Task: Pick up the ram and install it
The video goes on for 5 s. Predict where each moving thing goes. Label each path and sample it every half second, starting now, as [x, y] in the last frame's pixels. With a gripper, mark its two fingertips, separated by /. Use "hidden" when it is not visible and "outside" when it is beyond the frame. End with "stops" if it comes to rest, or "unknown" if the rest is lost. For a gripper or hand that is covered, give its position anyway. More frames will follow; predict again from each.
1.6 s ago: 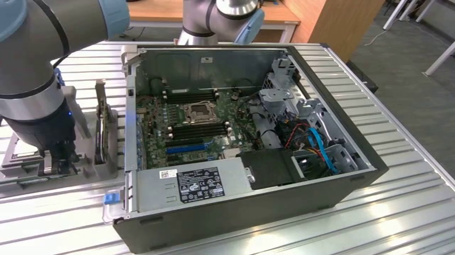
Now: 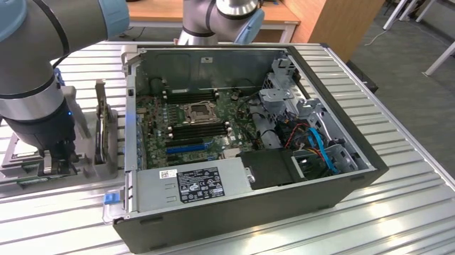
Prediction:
robot gripper: [64, 174]/[66, 164] [60, 175]/[62, 165] [56, 175]/[58, 165] [52, 175]/[55, 165] [49, 176]/[51, 166] [45, 176]/[47, 166] [44, 177]/[46, 167] [42, 177]/[45, 167] stops

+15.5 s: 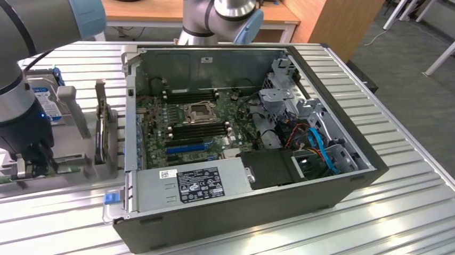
green RAM stick: [39, 174] [37, 172] [35, 170] [33, 166] [30, 164] [28, 161] [25, 158] [23, 154] [21, 151] [18, 148] [16, 145]
robot gripper: [39, 174]/[40, 171] [37, 171]/[37, 169] [34, 168]/[35, 166] [31, 165]/[32, 163] [28, 162]/[29, 160] [25, 158]/[26, 156] [22, 154]/[23, 152] [20, 150]/[20, 148] [17, 147]/[17, 144] [14, 143]/[15, 141] [12, 140]/[13, 138]

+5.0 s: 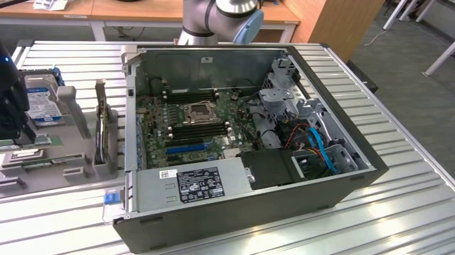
green RAM stick: [16, 145] [15, 143] [13, 140] [10, 137] [9, 134] [7, 131] [5, 129] [3, 126] [2, 124] [1, 122] [0, 120]
robot gripper: [12, 140]/[13, 138] [10, 137]/[11, 135] [7, 134]/[8, 132] [5, 130]/[5, 128] [3, 128]/[4, 125] [2, 125]/[3, 123] [1, 122]/[2, 120] [0, 120]/[1, 118] [0, 118]/[0, 116] [0, 116]/[0, 113] [0, 113]/[0, 111]

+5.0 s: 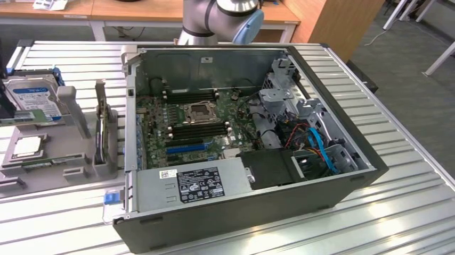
green RAM stick: [0, 120] [0, 118] [0, 116] [0, 114] [0, 111] [0, 109] stops
robot gripper: [0, 113]/[0, 111] [0, 111]/[0, 109] [0, 109]/[0, 107] [0, 107]/[0, 105] [0, 105]/[0, 103] [0, 103]/[0, 101] stops

